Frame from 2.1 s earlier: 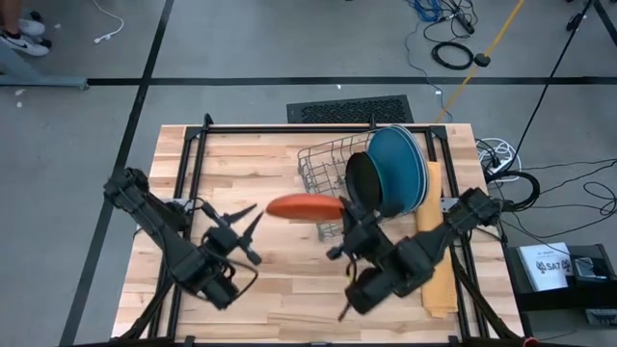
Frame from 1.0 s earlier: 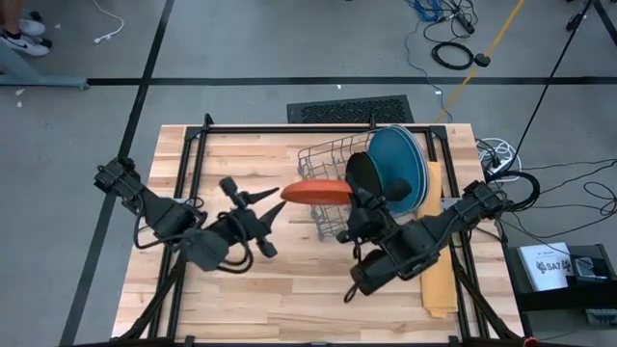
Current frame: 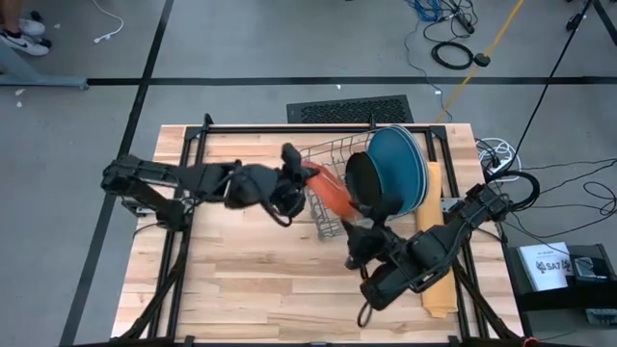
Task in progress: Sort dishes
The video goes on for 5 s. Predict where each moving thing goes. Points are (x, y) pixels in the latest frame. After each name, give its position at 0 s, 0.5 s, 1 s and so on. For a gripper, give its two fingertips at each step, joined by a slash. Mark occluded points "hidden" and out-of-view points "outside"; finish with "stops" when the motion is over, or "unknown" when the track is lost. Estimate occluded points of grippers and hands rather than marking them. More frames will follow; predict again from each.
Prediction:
orange plate: (328, 189) (335, 179) (339, 183) (343, 185) (346, 187) (350, 189) (353, 189) (355, 191) (356, 193) (358, 190) (356, 187)
wire dish rack: (356, 182) (356, 182) (356, 182) (358, 182) (362, 182) (366, 181) stops
black plates: (364, 181) (364, 181) (364, 181) (367, 181) (371, 180) (374, 180) stops
large blue plates: (397, 169) (397, 169) (397, 169) (399, 168) (403, 168) (406, 167) stops
robot's left gripper: (319, 170)/(319, 171) (332, 159)/(331, 160) (341, 163)/(341, 163) (343, 168)/(343, 168) (350, 166)/(349, 167) (349, 168)/(348, 169) (351, 167)/(350, 168) (351, 174)/(351, 175) stops
robot's right gripper: (343, 216)/(350, 201) (364, 262)/(367, 238) (370, 263)/(375, 239) stops

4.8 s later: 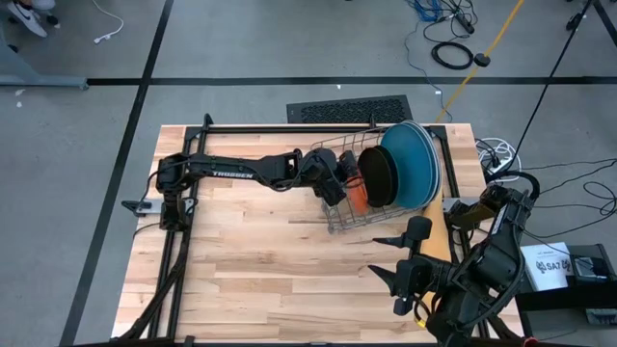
robot's left gripper: (356, 174)/(355, 174) (356, 169)/(352, 173) (356, 153)/(350, 160) (341, 158)/(333, 163) (327, 158)/(321, 167) (291, 186)/(290, 194) (263, 219)/(263, 219) (256, 216)/(256, 216) (244, 211)/(244, 211) (243, 212)/(243, 212) (245, 216)/(245, 216)
robot's right gripper: (369, 263)/(374, 239) (369, 262)/(373, 237) (369, 262)/(373, 237) (369, 262)/(373, 237) (368, 257)/(374, 233) (339, 269)/(339, 265) (289, 315)/(289, 315) (368, 239)/(368, 239) (406, 216)/(406, 216) (400, 223)/(400, 223) (402, 242)/(402, 242)

